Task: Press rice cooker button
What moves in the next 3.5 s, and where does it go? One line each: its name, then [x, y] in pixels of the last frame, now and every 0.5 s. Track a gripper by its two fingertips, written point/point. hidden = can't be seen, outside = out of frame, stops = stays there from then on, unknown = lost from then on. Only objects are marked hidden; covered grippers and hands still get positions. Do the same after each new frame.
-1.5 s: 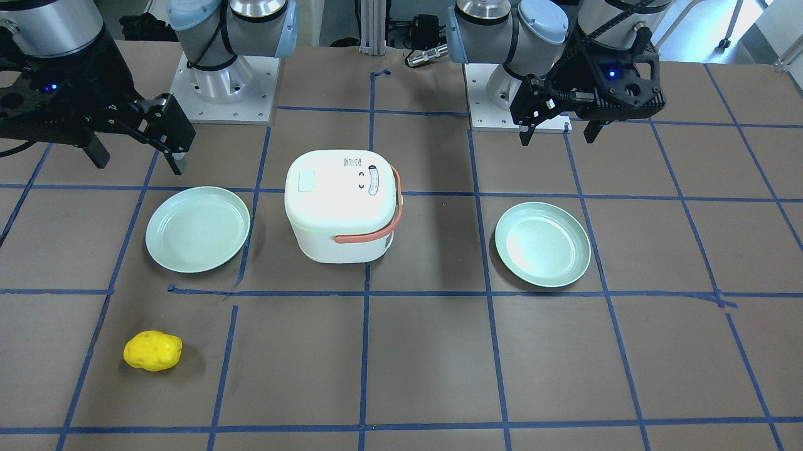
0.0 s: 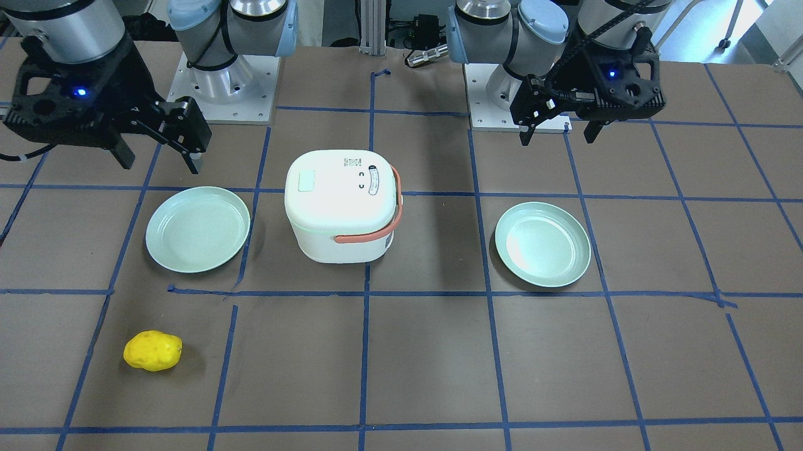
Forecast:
robot's right gripper: [205, 168]/[142, 163] [252, 169]/[239, 168] [285, 173]/[282, 173] [305, 181]/[302, 180] [307, 181]/[301, 181] [285, 167]/[231, 162] [200, 165]/[133, 157] [148, 172]/[75, 164]

